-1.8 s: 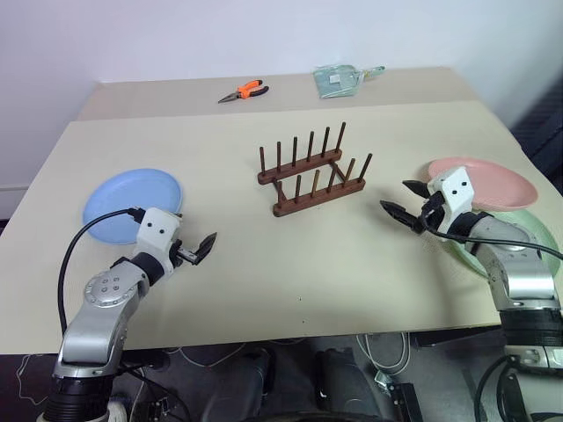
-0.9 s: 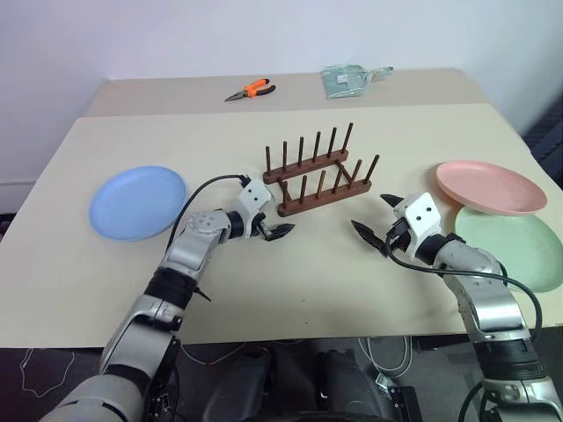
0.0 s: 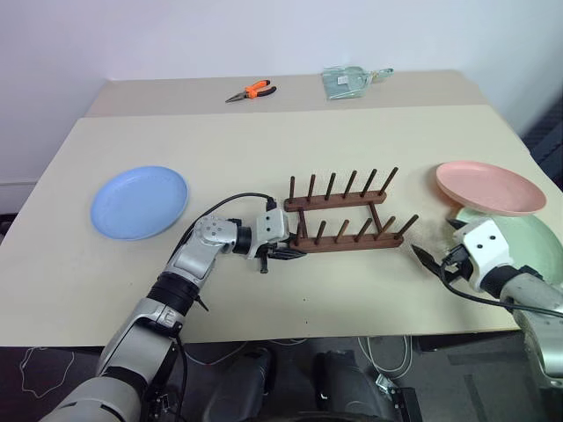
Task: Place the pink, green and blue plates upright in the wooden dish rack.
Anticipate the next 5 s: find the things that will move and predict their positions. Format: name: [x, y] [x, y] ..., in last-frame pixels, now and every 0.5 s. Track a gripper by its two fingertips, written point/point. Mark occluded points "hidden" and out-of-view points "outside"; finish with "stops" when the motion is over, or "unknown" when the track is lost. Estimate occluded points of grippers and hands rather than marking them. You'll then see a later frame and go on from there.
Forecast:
wooden dish rack: [345, 217] [345, 217] [341, 198] [335, 180] stops
pink plate: [486, 186] [486, 186] [486, 186] [486, 186] [486, 186] [485, 171] [453, 129] [418, 139] [397, 145] [393, 145] [386, 143]
green plate: [508, 246] [508, 246] [508, 246] [508, 246] [505, 244] [502, 241] [497, 236] [507, 242] [514, 247] [513, 245] [507, 223]
left gripper: [297, 236]/[307, 254] [303, 256]/[308, 265] [308, 237]/[311, 241] [301, 216]/[304, 218] [301, 223]/[304, 226] [306, 228]/[309, 232] [299, 221]/[302, 225] [296, 219]/[300, 223] [296, 219]/[300, 223] [303, 221]/[306, 225] [306, 222]/[310, 227]
right gripper: [411, 244]/[446, 220] [396, 251]/[410, 242] [379, 230]/[384, 227] [376, 216]/[388, 204] [435, 200]/[445, 199] [468, 189]/[475, 197] [432, 153]/[443, 152] [403, 140]/[420, 135] [431, 117]/[459, 109] [475, 149]/[507, 143] [443, 220]/[459, 216]

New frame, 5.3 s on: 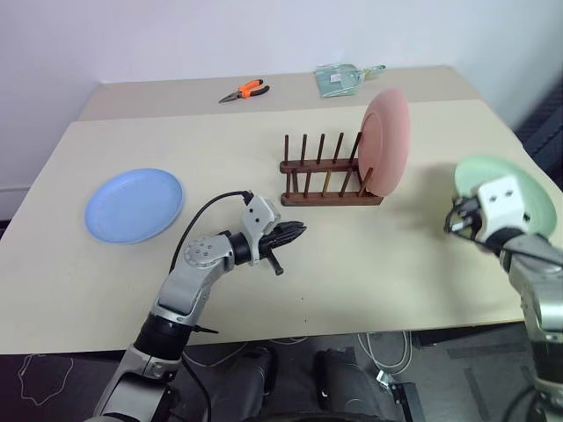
green plate: [506, 198] [436, 131] [340, 113] [344, 130] [347, 144] [356, 146] [368, 148] [362, 147] [359, 147] [355, 146] [362, 147]
blue plate: [135, 205] [135, 205] [135, 205] [135, 205] [135, 205] [135, 204] [138, 201] [170, 180] [213, 152] [256, 124] [272, 48]
left gripper: [304, 223]/[307, 228] [281, 217]/[284, 220] [255, 212]/[259, 215] [252, 210]/[260, 217] [220, 193]/[251, 210] [163, 185]/[197, 194] [106, 220]/[112, 230] [134, 176]/[139, 180] [156, 113]/[162, 116] [179, 51]/[186, 53] [128, 174]/[161, 174]
right gripper: [453, 200]/[461, 195] [408, 117]/[416, 116] [340, 81]/[348, 81] [337, 84]/[351, 82] [325, 78]/[355, 60] [284, 122]/[315, 71] [238, 181]/[252, 125] [244, 180]/[254, 138] [252, 180]/[255, 154] [259, 179]/[257, 171] [259, 95]/[274, 90]

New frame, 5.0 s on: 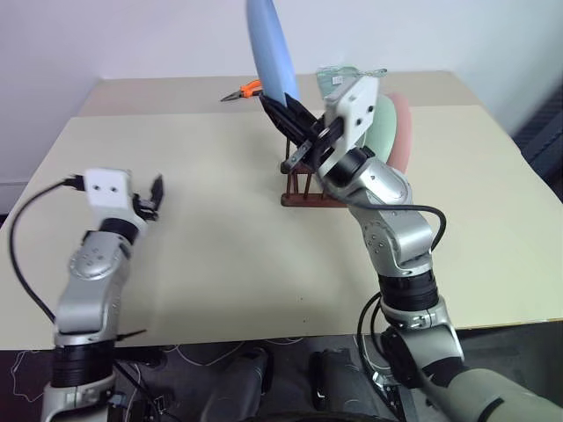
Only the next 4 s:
green plate: [362, 147] [355, 146] [355, 146] [360, 147] [358, 147] [358, 147] [352, 146] [344, 145] [340, 145]
blue plate: [272, 48] [296, 126] [294, 145] [299, 145] stops
left gripper: [128, 174]/[161, 174] [212, 202]/[237, 213] [220, 207]/[244, 219] [224, 207]/[248, 219] [243, 213]/[264, 229] [259, 222]/[278, 240] [261, 226]/[279, 245] stops
right gripper: [259, 95]/[274, 90] [285, 121]/[296, 120] [273, 118]/[302, 110] [347, 74]/[360, 63] [362, 124]/[367, 120] [365, 167]/[371, 161] [380, 156]/[385, 151] [404, 126]/[409, 121] [456, 89]/[461, 84]

